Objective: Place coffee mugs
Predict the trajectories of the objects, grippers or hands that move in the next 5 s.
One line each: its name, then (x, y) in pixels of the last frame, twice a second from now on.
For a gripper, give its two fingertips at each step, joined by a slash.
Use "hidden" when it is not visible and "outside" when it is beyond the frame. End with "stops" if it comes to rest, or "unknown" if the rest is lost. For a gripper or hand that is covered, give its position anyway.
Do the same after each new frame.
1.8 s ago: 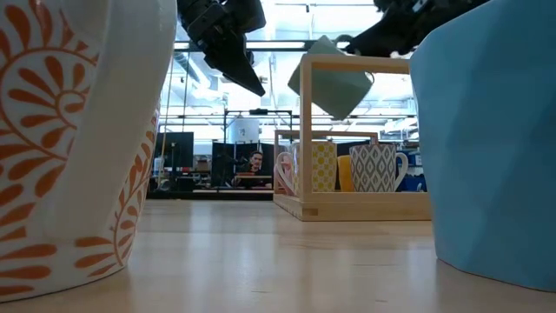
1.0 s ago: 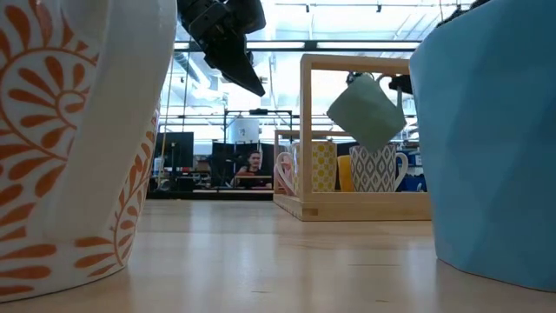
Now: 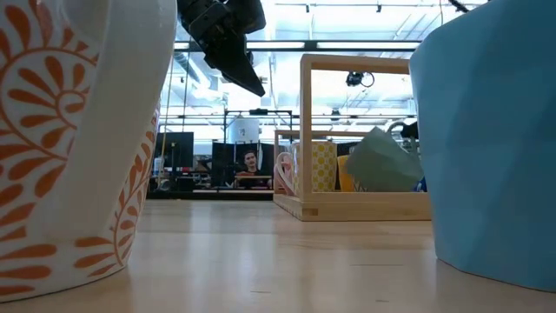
green faceted mug: (385, 164) (384, 165) (379, 167) (366, 167) (357, 168) (354, 170) (354, 170) (354, 170) (356, 170) (358, 170) (367, 170)
robot's left gripper: (263, 95)/(261, 93) (263, 95)/(261, 93) (263, 95)/(261, 93) (263, 95)/(261, 93) (263, 95)/(261, 93) (263, 95)/(261, 91) (289, 106)/(292, 97) (303, 123)/(309, 113) (310, 136)/(316, 126) (322, 152)/(329, 143) (336, 156)/(342, 147)
robot's right gripper: (405, 129)/(403, 132) (405, 137)/(403, 139) (406, 137)/(404, 141) (410, 147)/(408, 150) (407, 142)/(405, 148) (391, 102)/(388, 116) stops

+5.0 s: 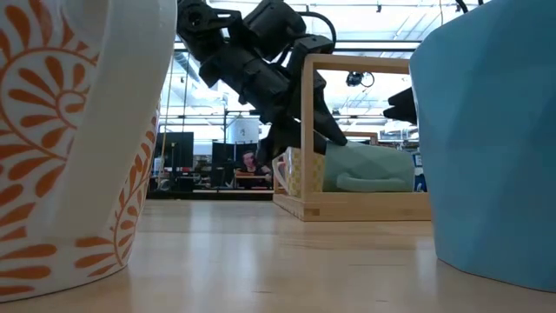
green faceted mug: (367, 170) (365, 167) (347, 145) (329, 120) (317, 99) (310, 102) (309, 131) (306, 143) (304, 154) (302, 161) (304, 162)
robot's left gripper: (336, 156)/(342, 147) (347, 140)/(348, 140) (331, 127)/(331, 126) (305, 90)/(305, 90) (291, 65)/(291, 64) (290, 87)/(290, 87) (293, 120)/(293, 120) (295, 139)/(295, 139) (288, 145)/(287, 145) stops
robot's right gripper: (389, 101)/(385, 113) (389, 101)/(385, 113) (390, 101)/(385, 114) (388, 91)/(384, 104) (388, 89)/(384, 102) (387, 75)/(382, 90) stops

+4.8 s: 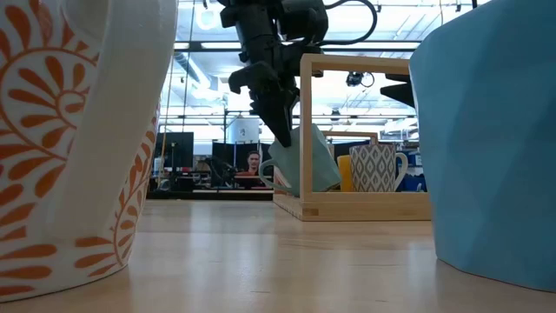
green faceted mug: (302, 161) (307, 163) (312, 165) (315, 167) (328, 170) (334, 170) stops
robot's left gripper: (287, 145)/(287, 145) (290, 144)/(288, 144) (301, 141)/(298, 141) (316, 134)/(314, 135) (326, 129)/(324, 130) (330, 108)/(329, 108) (283, 47)/(281, 44) (225, 13)/(222, 8) (210, 40)/(208, 34) (223, 32)/(220, 24) (226, 28)/(224, 20)
robot's right gripper: (386, 75)/(382, 91) (386, 75)/(382, 91) (386, 76)/(382, 90) (387, 76)/(382, 90) (387, 75)/(382, 90) (387, 64)/(381, 79) outside/(367, 14) outside outside outside outside

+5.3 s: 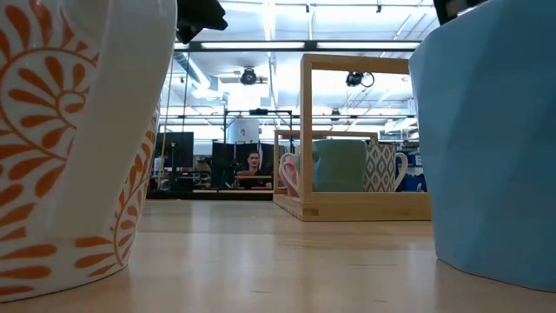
blue faceted mug: (526, 146) (529, 141) (539, 127) (536, 126) (528, 122) (517, 70) (478, 2) hidden (357, 1) (376, 23) (396, 53)
robot's right gripper: outside outside outside outside outside outside outside outside outside outside (413, 23)/(410, 24)

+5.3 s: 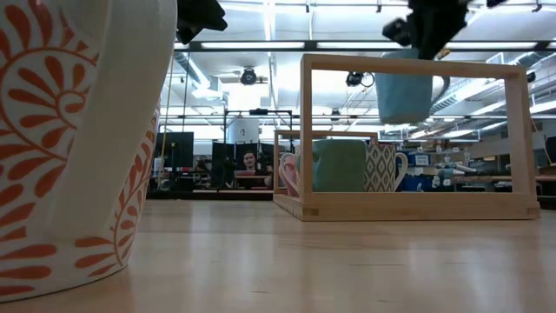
blue faceted mug: (407, 86) (402, 120) (402, 147) (402, 164) (401, 169) stops
robot's left gripper: (226, 29)/(224, 20) (226, 28)/(224, 20) (226, 28)/(224, 19) (226, 28)/(224, 19) (226, 28)/(224, 20) (226, 28)/(224, 19) (226, 28)/(224, 19) (230, 25)/(228, 16) (235, 17)/(233, 8) (236, 10)/outside outside
robot's right gripper: (424, 63)/(421, 64) (421, 100)/(418, 101) (417, 131)/(415, 131) (417, 151)/(414, 151) (416, 159)/(413, 159) (416, 160)/(410, 159) (419, 160)/(408, 159) (420, 160)/(407, 159) (403, 135)/(391, 136) (386, 86)/(374, 89) (387, 50)/(371, 56)

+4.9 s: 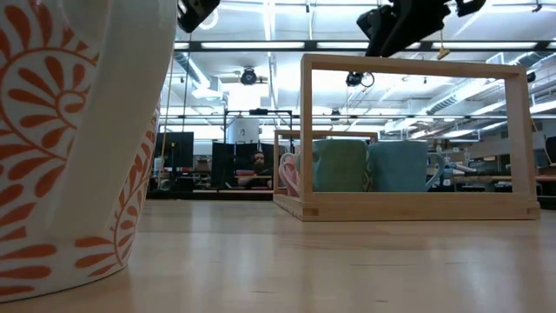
white mug with orange floral pattern: (59, 132) (59, 132) (59, 132) (56, 130) (57, 120) (167, 114) (252, 102) (293, 80) (303, 57) (309, 43) (315, 29)
robot's left gripper: outside (151, 3)/outside (123, 60)/(104, 39) (112, 86)/(92, 68) (126, 91)/(117, 83) (185, 106)/(185, 106) (225, 120)/(225, 119) (250, 83)/(250, 83) (250, 82)/(250, 81) (253, 78)/(254, 78) (272, 59)/(272, 59)
robot's right gripper: (385, 54)/(370, 59) (390, 35)/(372, 43) (391, 32)/(373, 40) (389, 31)/(372, 39) (385, 27)/(368, 35) (394, 13)/(374, 25) outside outside outside outside outside

